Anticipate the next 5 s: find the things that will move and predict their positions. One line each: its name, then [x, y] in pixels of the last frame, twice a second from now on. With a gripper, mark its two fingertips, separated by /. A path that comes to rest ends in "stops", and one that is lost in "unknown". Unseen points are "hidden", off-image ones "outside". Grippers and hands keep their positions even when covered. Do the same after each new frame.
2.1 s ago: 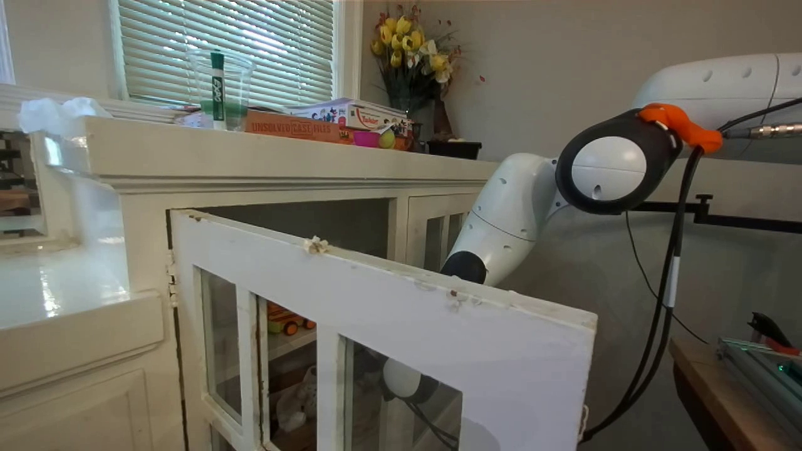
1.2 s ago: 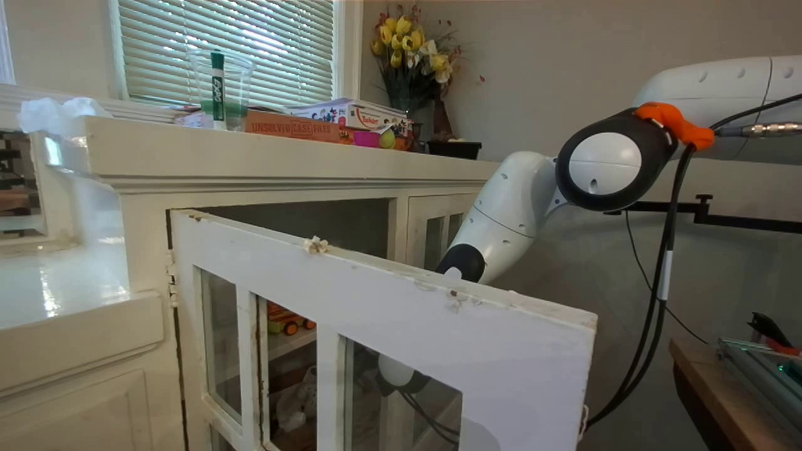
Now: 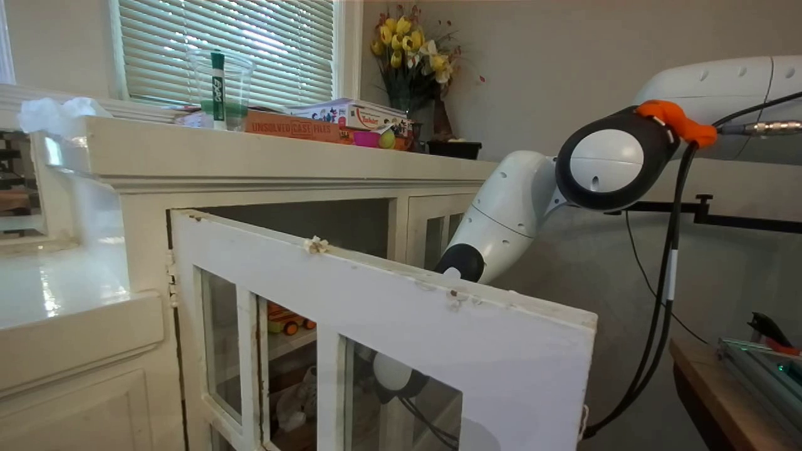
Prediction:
robot gripper: [317, 393]/[346, 385] [303, 411]/[334, 401] [292, 421]/[326, 410] [288, 425]/[323, 414] [297, 417]/[328, 408] [299, 413]/[330, 406] [292, 412]/[326, 406] [281, 425]/[319, 416] [279, 427]/[317, 418] [289, 419]/[324, 411] [288, 422]/[323, 413]

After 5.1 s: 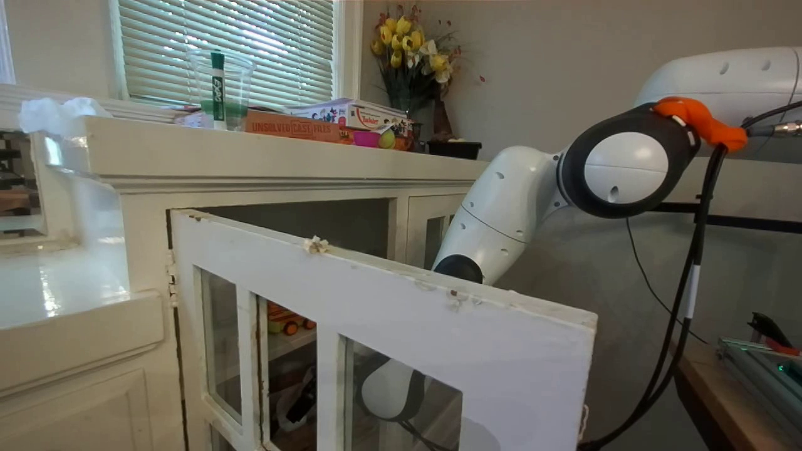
robot gripper: [288, 422]/[323, 413] [291, 422]/[324, 413] [298, 415]/[329, 408] [302, 412]/[332, 405] [298, 416]/[329, 407] [289, 422]/[324, 413] [286, 427]/[322, 417] [290, 424]/[324, 415] [294, 419]/[327, 411] [295, 417]/[327, 409] [289, 420]/[323, 412]

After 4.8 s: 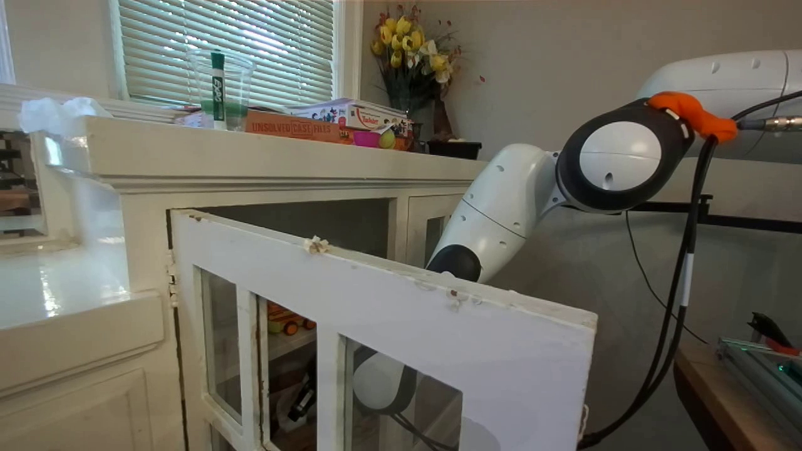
robot gripper: [291, 418]/[325, 411] [286, 423]/[321, 414] [284, 425]/[320, 417] [284, 425]/[320, 417] [290, 416]/[324, 409] [294, 410]/[325, 404] [286, 401]/[320, 398] [279, 392]/[314, 392] [275, 391]/[311, 393] [278, 400]/[313, 404] [281, 410]/[315, 416]

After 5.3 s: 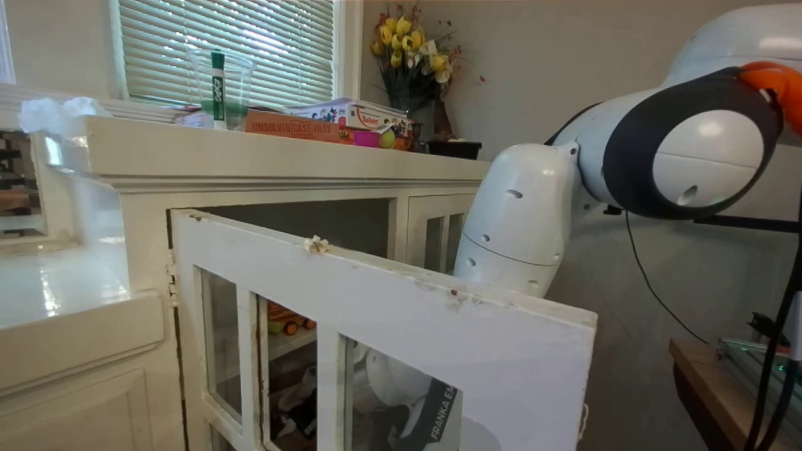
white towel with orange pattern: [303, 406] [306, 402] [308, 400] [308, 400] [310, 400] [316, 400] [321, 399] [326, 398] stops
robot gripper: [282, 415]/[316, 422] [302, 399]/[322, 405] [319, 383]/[324, 385] [321, 379]/[326, 382] [326, 381]/[331, 384] [338, 382]/[343, 385] [350, 382]/[355, 384] [363, 375]/[368, 378] [375, 369]/[380, 371] stops

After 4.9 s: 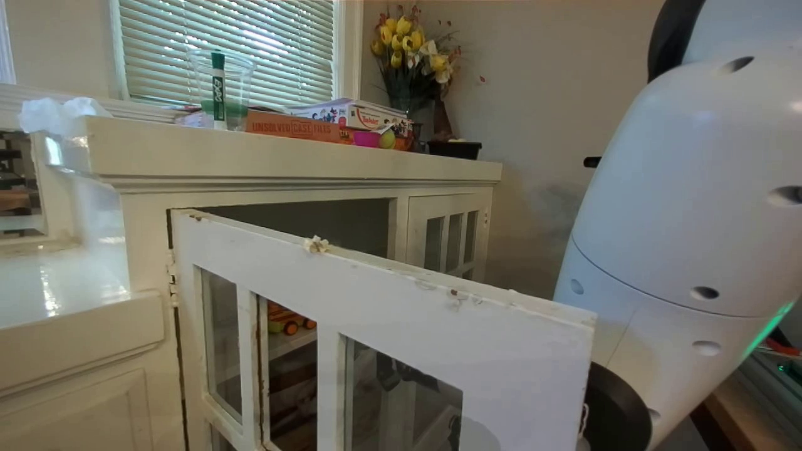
white towel with orange pattern: [330, 397] [330, 397] [333, 396] [338, 393] [346, 385] [363, 371] [381, 357] [396, 342] [409, 329] [421, 315] [434, 301]
robot gripper: [376, 367]/[381, 370] [377, 366]/[382, 368] [386, 359]/[391, 362] [398, 352]/[403, 355] [409, 327]/[414, 330] [430, 291]/[435, 295] [452, 256]/[456, 261] [468, 224]/[471, 230] [472, 201]/[476, 207] [477, 178]/[481, 184] [482, 160]/[486, 166]

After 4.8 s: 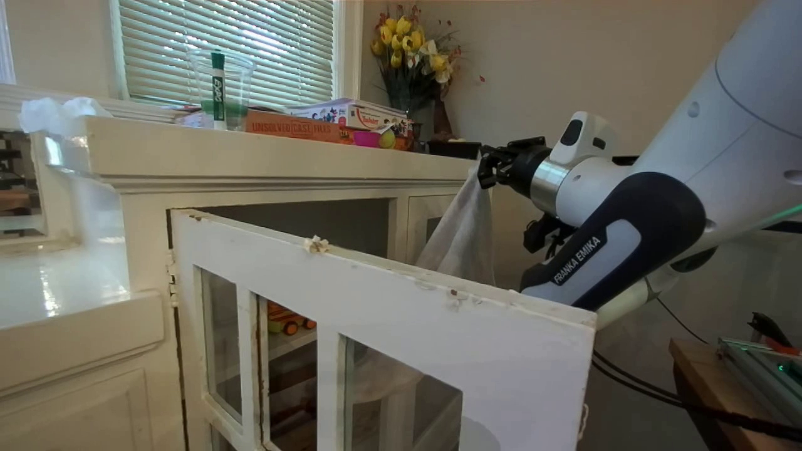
white towel with orange pattern: [429, 307] [442, 292] [467, 274] [516, 234] [476, 232] [488, 229] [510, 216] [487, 207] [487, 189] [491, 180] [452, 186]
robot gripper: [480, 164]/[484, 170] [485, 153]/[489, 159] [496, 116]/[501, 121] [502, 69]/[508, 72] [501, 48]/[508, 52] [502, 50]/[508, 54] [511, 38]/[515, 43] [510, 18]/[514, 23] outside outside outside

